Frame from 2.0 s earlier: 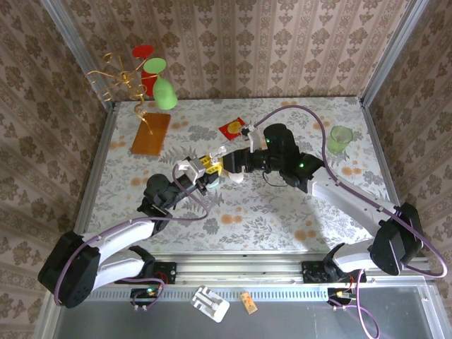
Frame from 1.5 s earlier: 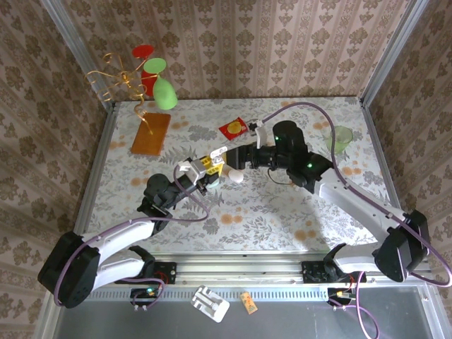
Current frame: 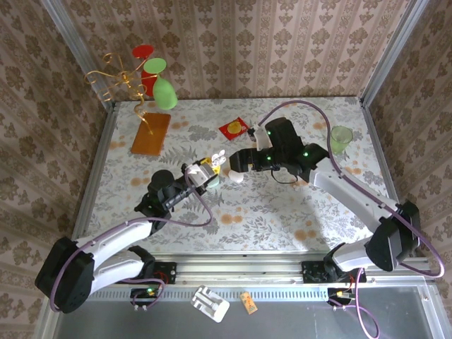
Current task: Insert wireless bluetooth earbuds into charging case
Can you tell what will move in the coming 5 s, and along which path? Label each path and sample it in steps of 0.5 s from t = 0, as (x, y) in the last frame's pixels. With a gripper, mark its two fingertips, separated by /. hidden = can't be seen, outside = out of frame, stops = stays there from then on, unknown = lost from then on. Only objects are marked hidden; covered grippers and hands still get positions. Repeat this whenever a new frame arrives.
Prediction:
white earbud charging case: (218, 158) (222, 163) (222, 167) (222, 172) (227, 181) (226, 182) (230, 180) hidden (268, 154) stops
robot's left gripper: (216, 161)/(219, 165) (219, 164)/(221, 168) (218, 165)/(221, 169) (219, 171)/(222, 175) (225, 180)/(227, 185) (227, 181)/(228, 187) (220, 167)/(228, 187) (210, 164)/(225, 188) (207, 166)/(222, 188) (203, 158)/(221, 177) (207, 169)/(221, 187)
robot's right gripper: (229, 162)/(245, 159) (222, 149)/(236, 148) (226, 159)/(240, 157) (234, 173)/(242, 160) (232, 188)/(231, 172) (232, 185)/(231, 178) (244, 171)/(245, 164) (256, 147)/(261, 143) (258, 145)/(269, 139) (260, 157)/(278, 148) (261, 170)/(279, 163)

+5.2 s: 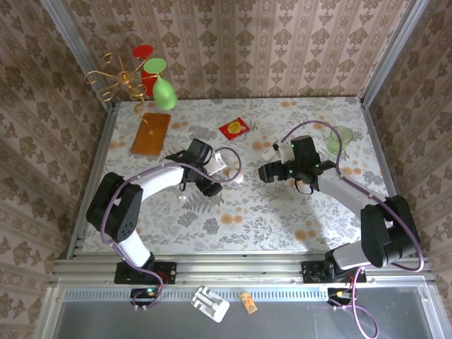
mint green earbud charging case: hidden hidden hidden hidden (237, 177) (238, 177) (239, 177) (243, 165) (242, 139) stops
robot's left gripper: (206, 170)/(219, 187) (208, 178)/(214, 188) (211, 179)/(215, 186) (229, 168)/(232, 176) (238, 169)/(241, 177) (239, 169)/(241, 178) (238, 170)/(240, 179) (233, 156)/(242, 177) (231, 132)/(243, 152) (237, 133)/(244, 148) (240, 134)/(245, 147)
robot's right gripper: (260, 170)/(278, 163) (260, 171)/(278, 164) (260, 165)/(277, 160) (252, 166)/(261, 172) (241, 172)/(246, 179) (239, 170)/(242, 175) (241, 170)/(242, 172) (245, 158)/(246, 160) (248, 137)/(247, 139) stops

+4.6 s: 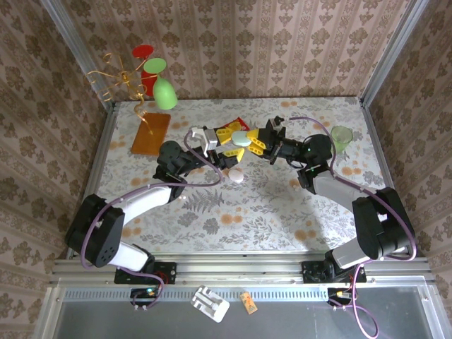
mint green earbud charging case: (241, 138) (240, 139) (241, 140) (242, 141) (240, 142) (237, 144) (234, 146) (233, 146) (232, 146) (231, 146) (229, 149)
robot's left gripper: (238, 133)/(244, 149) (240, 134)/(245, 147) (241, 136)/(244, 147) (241, 137)/(244, 146) (238, 138)/(241, 146) (233, 141)/(236, 149) (233, 145)/(237, 151) (233, 148)/(236, 155) (233, 147)/(236, 155) (230, 149)/(233, 156) (228, 151)/(232, 158)
robot's right gripper: (247, 137)/(246, 140) (246, 137)/(245, 140) (246, 137)/(245, 140) (246, 137)/(245, 141) (250, 135)/(254, 141) (239, 147)/(249, 137) (239, 145)/(251, 136) (239, 136)/(253, 127) (238, 138)/(251, 128) (259, 144)/(272, 138) (273, 160)/(291, 164)

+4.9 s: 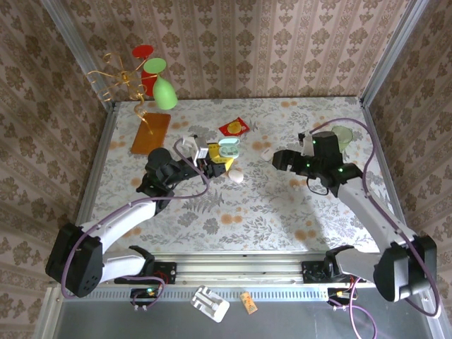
robot's right gripper: (274, 157)/(291, 160) (272, 167)/(284, 169) (268, 157)/(279, 159) (264, 162)/(274, 162) (257, 169)/(265, 168) (265, 161)/(278, 164) (270, 168)/(276, 172) (269, 171)/(273, 175) (269, 172)/(272, 174) (273, 171)/(277, 172) (266, 160)/(270, 160)

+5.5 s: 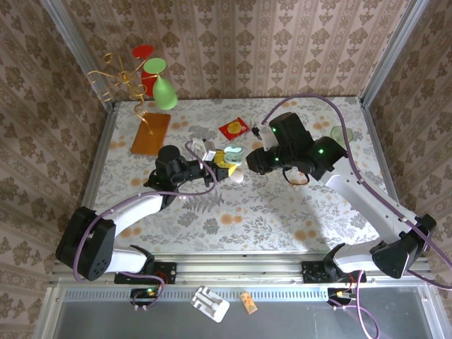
mint green earbud charging case: (233, 155) (234, 156) (235, 156) (235, 157) (235, 158) (236, 158) (235, 157) (228, 154) (224, 155) (222, 156) (220, 157)
mint green earbud: hidden hidden hidden hidden hidden hidden (238, 160) (231, 159) (228, 160) (227, 161) (224, 162)
robot's left gripper: (233, 157)/(235, 164) (234, 158)/(237, 166) (234, 158)/(237, 166) (235, 159)/(237, 167) (235, 161)/(237, 168) (236, 162)/(238, 169) (235, 159)/(238, 167) (227, 156)/(230, 164) (222, 157)/(225, 166) stops
robot's right gripper: (248, 160)/(252, 158) (245, 158)/(248, 156) (244, 158)/(248, 157) (241, 161)/(245, 159) (241, 163)/(245, 160) (237, 167)/(242, 163) (242, 159)/(254, 149) (258, 137)/(271, 138) (221, 154)/(234, 153) (196, 161)/(203, 160) (183, 160)/(188, 159)

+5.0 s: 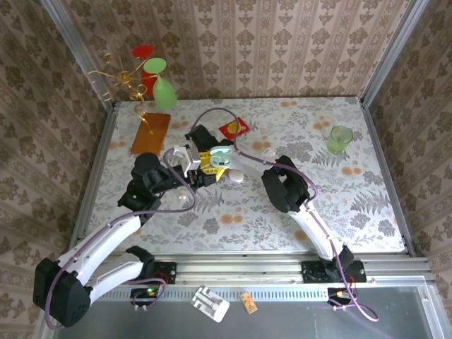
mint green earbud charging case: (220, 157) (220, 157) (221, 157) (223, 157) (225, 156) (230, 155) (234, 154) (234, 154) hidden hidden (234, 155)
mint green earbud: (224, 162) (224, 162) (225, 162) (227, 161) (228, 160) (233, 159) (238, 157) hidden hidden hidden (237, 160)
robot's left gripper: (219, 158)/(223, 167) (219, 159)/(222, 167) (219, 159)/(222, 168) (218, 159)/(222, 168) (222, 159)/(225, 167) (231, 155)/(235, 163) (233, 155)/(237, 163) (233, 155)/(237, 162) (233, 155)/(237, 162) (233, 153)/(237, 161) (233, 156)/(236, 164)
robot's right gripper: (183, 160)/(188, 159) (184, 165)/(189, 164) (184, 165)/(187, 164) (197, 169)/(199, 169) (250, 156)/(252, 156) (258, 148)/(260, 147) (234, 147)/(237, 146) (230, 149)/(233, 148) (227, 151)/(231, 150) (226, 150)/(233, 148) (237, 143)/(250, 140)

